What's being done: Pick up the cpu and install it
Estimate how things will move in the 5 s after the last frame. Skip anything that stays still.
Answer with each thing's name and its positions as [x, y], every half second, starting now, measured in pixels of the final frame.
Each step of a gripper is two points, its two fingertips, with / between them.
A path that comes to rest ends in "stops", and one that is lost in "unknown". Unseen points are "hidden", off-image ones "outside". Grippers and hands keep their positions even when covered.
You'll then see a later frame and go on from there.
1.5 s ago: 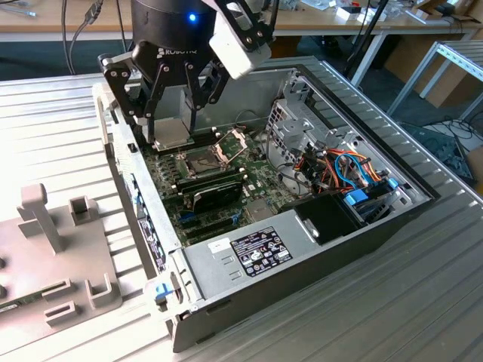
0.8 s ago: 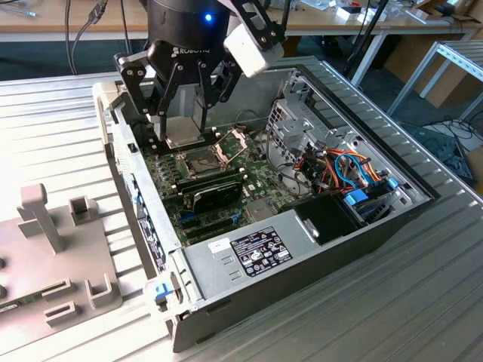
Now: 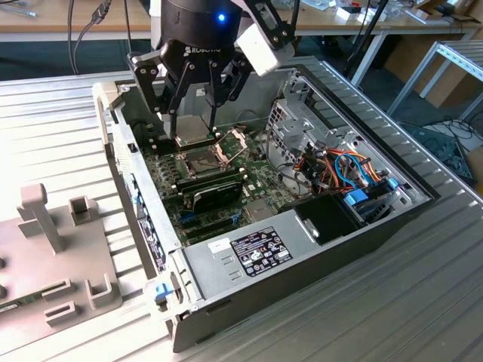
square silver CPU chip: [192, 130] [193, 129] [194, 129] [198, 128] [204, 127] [209, 126] [212, 126] [215, 125] [220, 125] [226, 124] [237, 122]
gripper: [204, 127]/[171, 133] [204, 127]/[172, 133] [205, 126]/[173, 133] [211, 125]/[179, 132] [216, 124]/[186, 131] [219, 124]/[189, 130] [223, 123]/[193, 129] [226, 123]/[197, 129] [229, 122]/[200, 128] [237, 121]/[208, 126] [245, 119]/[217, 125]

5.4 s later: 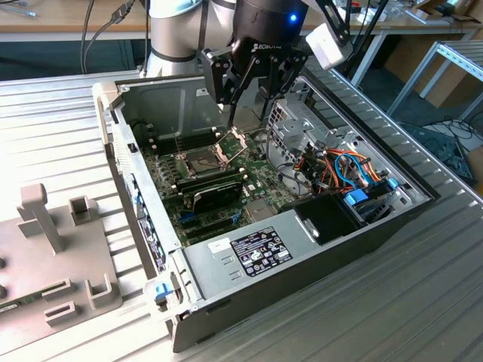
square silver CPU chip: [245, 120] [252, 119] [258, 118] [261, 115] [255, 109] [251, 107] [247, 105] stops
gripper: [252, 118]/[225, 124] [260, 117]/[234, 122] [267, 116]/[241, 121] [269, 113]/[244, 118] [263, 108]/[239, 112] [258, 105]/[234, 109] [255, 103]/[231, 107] stops

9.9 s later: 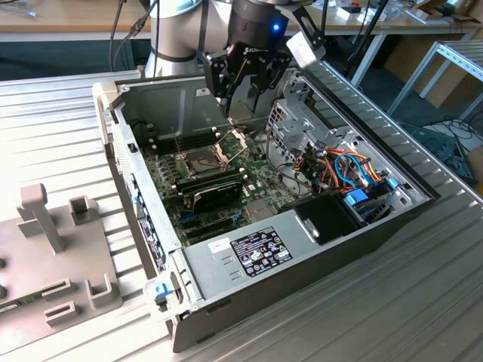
square silver CPU chip: [239, 112] [235, 112] [231, 112] [228, 113] [225, 114] stops
gripper: [247, 111]/[224, 115] [242, 109]/[219, 113] [239, 110]/[216, 114] [235, 112]/[213, 116] [232, 113]/[210, 117] stops

